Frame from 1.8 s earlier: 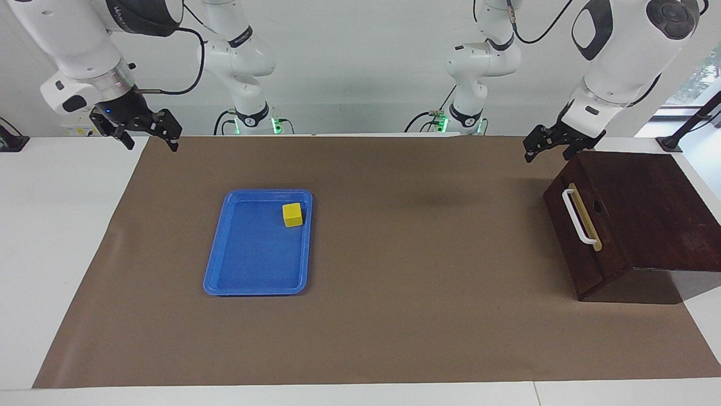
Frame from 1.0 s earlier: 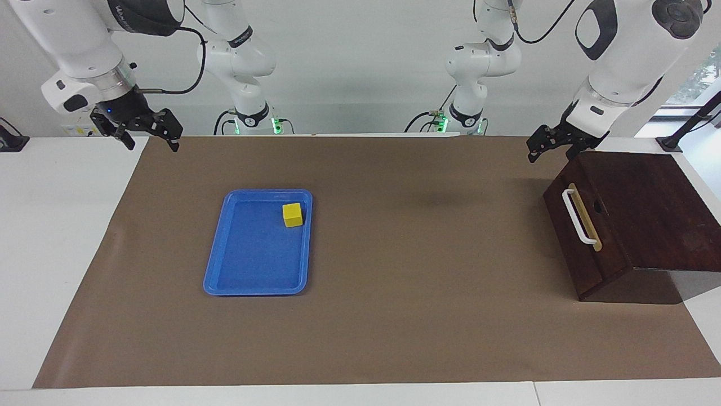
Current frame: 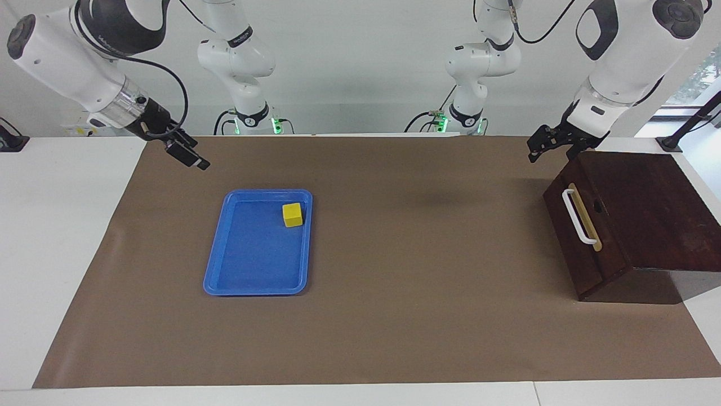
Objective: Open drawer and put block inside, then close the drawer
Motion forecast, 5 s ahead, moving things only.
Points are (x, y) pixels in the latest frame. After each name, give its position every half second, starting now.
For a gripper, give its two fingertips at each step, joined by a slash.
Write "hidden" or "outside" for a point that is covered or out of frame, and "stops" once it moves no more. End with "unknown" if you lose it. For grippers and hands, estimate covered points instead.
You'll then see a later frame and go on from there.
robot's left gripper: (534, 159)/(569, 156) (536, 159)/(570, 156) (536, 159)/(570, 156) (536, 159)/(570, 156) (536, 159)/(570, 156) (536, 159)/(570, 156) (536, 159)/(570, 156) (535, 158)/(570, 155) (545, 172)/(583, 166) (559, 218)/(600, 208) (559, 236)/(599, 228)
robot's right gripper: (195, 146)/(207, 166) (231, 171)/(233, 197) (259, 195)/(258, 222) (276, 206)/(275, 233) (284, 202)/(286, 229) (287, 203)/(291, 228) (287, 204)/(291, 227) (287, 203)/(292, 227) (288, 205)/(292, 227) (290, 211)/(292, 225) (286, 204)/(288, 220)

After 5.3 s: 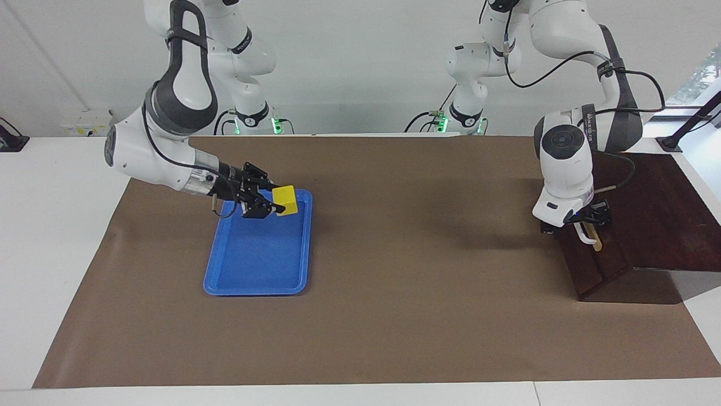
yellow block: (285, 201) (281, 183) (281, 179) (281, 179) (283, 180) (336, 182) (380, 178) (402, 174) stops
wooden drawer with white handle: (614, 218) (614, 218) (613, 218) (581, 217) (568, 217) stops
robot's left gripper: (558, 235)/(596, 227) (554, 233)/(592, 226) (542, 231)/(578, 226) (502, 227)/(538, 224) (493, 222)/(529, 219) (474, 199)/(508, 190) (427, 189)/(440, 164) (427, 185)/(426, 156) (413, 186)/(410, 157) (411, 184)/(409, 163) (412, 184)/(409, 166)
robot's right gripper: (278, 178)/(280, 196) (277, 171)/(280, 189) (278, 171)/(280, 189) (278, 171)/(280, 189) (280, 171)/(282, 188) (336, 172)/(340, 189) (385, 172)/(389, 188) (399, 165)/(403, 181) stops

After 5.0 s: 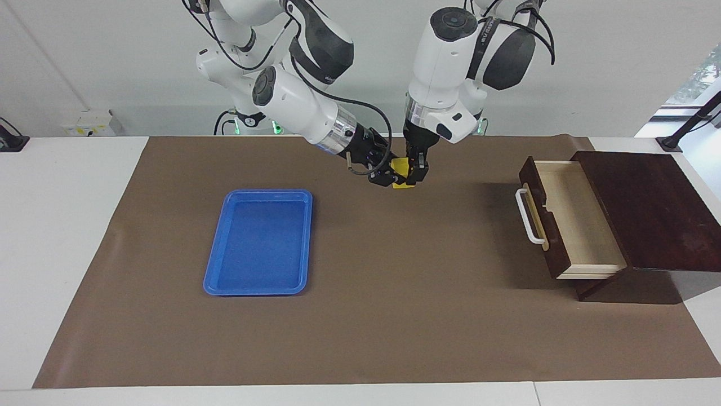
yellow block: (403, 173) (403, 173) (424, 175) (502, 187) (568, 203) (570, 213) (565, 215) (564, 214) (564, 214) (565, 214) (572, 214)
robot's left gripper: (411, 184)/(409, 166) (409, 183)/(407, 165) (432, 186)/(434, 169) (535, 201)/(534, 183) (588, 215)/(581, 196) (581, 224)/(574, 206) (572, 224)/(565, 207) (578, 223)/(565, 194) (532, 221)/(522, 191) (539, 221)/(531, 192) (548, 222)/(540, 195)
robot's right gripper: (399, 164)/(402, 180) (392, 159)/(395, 189) (309, 181)/(302, 215) (218, 176)/(232, 197) (154, 162)/(192, 166) (146, 126)/(188, 126) (145, 146)/(185, 146) (144, 143)/(185, 143) (142, 151)/(183, 150) stops

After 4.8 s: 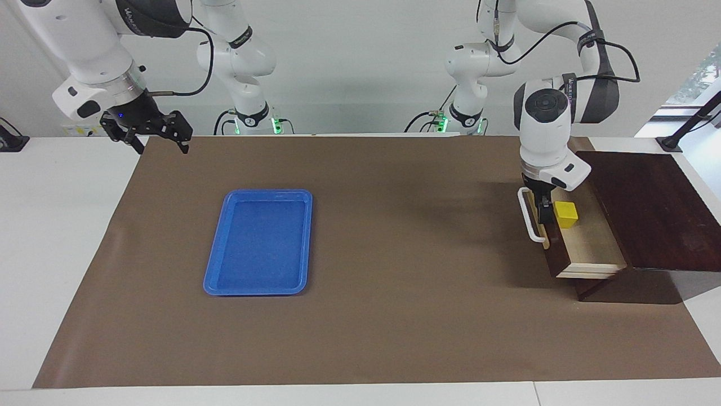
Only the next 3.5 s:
yellow block: (566, 214) (583, 214) hidden hidden hidden hidden hidden hidden
wooden drawer with white handle: (569, 217) (587, 217) (609, 218) stops
robot's left gripper: (544, 221)/(537, 193) (575, 224)/(564, 197) (592, 224)/(582, 197) (594, 224)/(585, 197) (579, 214)/(576, 186) (558, 169)/(578, 149) (553, 143)/(588, 139) (528, 142)/(565, 140)

